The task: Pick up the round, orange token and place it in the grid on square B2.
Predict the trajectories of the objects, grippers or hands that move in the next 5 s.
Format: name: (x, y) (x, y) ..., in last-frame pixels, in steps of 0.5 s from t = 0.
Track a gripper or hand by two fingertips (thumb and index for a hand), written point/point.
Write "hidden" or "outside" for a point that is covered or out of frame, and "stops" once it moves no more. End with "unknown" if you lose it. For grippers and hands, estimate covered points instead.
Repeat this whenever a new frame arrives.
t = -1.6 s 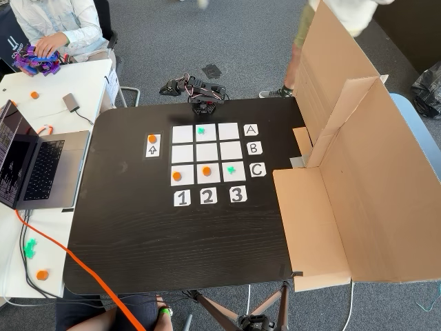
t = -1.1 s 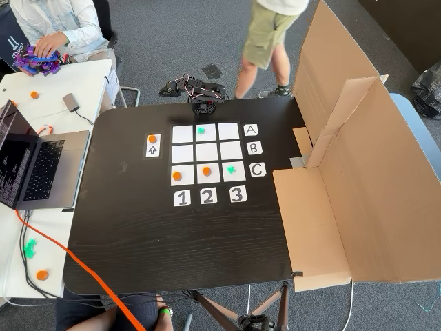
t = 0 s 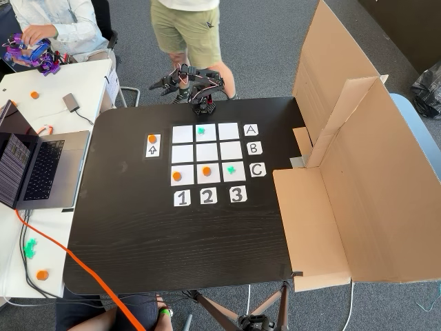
round orange token: (152, 139) (152, 139) (152, 139) (152, 139) (152, 139) (152, 139) (152, 139) (152, 139) (152, 138) (152, 137) (143, 128)
black robot gripper: (149, 89)/(161, 95) (145, 101)/(160, 103) (141, 112)/(159, 110) (139, 124)/(158, 119) (139, 136)/(158, 128) (140, 142)/(158, 134) (141, 145)/(158, 137) (144, 145)/(158, 138) (147, 142)/(157, 137) (147, 140)/(157, 137) (139, 131)/(148, 128)
hand on the left: (22, 58)/(30, 66) (21, 60)/(21, 67) (20, 62)/(13, 68) (18, 65)/(6, 70) (16, 71)/(4, 77) (16, 74)/(4, 80) (17, 76)/(4, 82) (17, 76)/(6, 84) (17, 77)/(8, 85) (15, 75)/(7, 83) (10, 69)/(3, 75)
hand on the right: (30, 40)/(23, 45) (22, 41)/(15, 47) (14, 42)/(7, 49) (7, 44)/(1, 52) (6, 50)/(2, 60) (6, 53)/(2, 63) (5, 55)/(2, 65) (5, 56)/(2, 67) (5, 57)/(2, 68) (5, 54)/(2, 64) (5, 45)/(1, 55)

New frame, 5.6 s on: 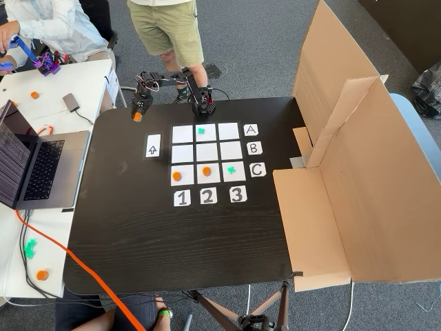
round orange token: (137, 117) (159, 126) (182, 134) (204, 142) (205, 146) stops
black robot gripper: (132, 119)/(142, 117) (156, 128)/(163, 125) (180, 137)/(184, 134) (203, 147)/(205, 143) (204, 151)/(206, 146) (205, 156)/(206, 150) (205, 157)/(205, 143) (176, 108)/(183, 108) (168, 100)/(172, 101) (159, 92)/(161, 94) (159, 92)/(161, 94)
hand on the left: (9, 65)/(2, 71) (14, 67)/(11, 75) (19, 70)/(20, 78) (23, 72)/(28, 82) (25, 74)/(30, 84) (26, 76)/(32, 86) (24, 72)/(29, 83) (17, 63)/(25, 72) (21, 62)/(26, 71) (25, 61)/(28, 70) (31, 25)/(21, 28)
hand on the right: (7, 42)/(1, 52) (11, 45)/(5, 54) (16, 48)/(10, 56) (20, 51)/(14, 59) (22, 53)/(16, 62) (23, 56)/(17, 65) (20, 48)/(14, 57) (19, 33)/(12, 37) (29, 34)/(19, 36) (38, 35)/(27, 35) (66, 45)/(58, 45)

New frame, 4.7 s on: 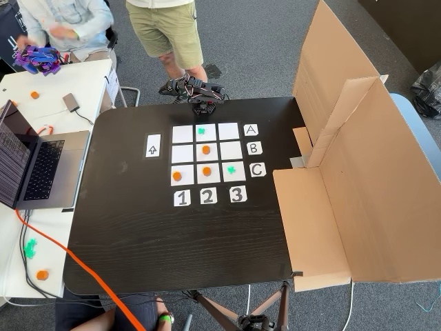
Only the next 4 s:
hand on the left: (30, 42)/(19, 48) (31, 13)/(23, 14) (31, 1)/(23, 0) (30, 1)/(22, 0) (31, 2)/(24, 0) (28, 2)/(21, 0) (21, 3)/(12, 3) (26, 5)/(20, 1) (32, 6)/(34, 1)
hand on the right: (59, 36)/(50, 32) (70, 51)/(64, 53) (78, 57)/(73, 62) (89, 59)/(84, 64) stops

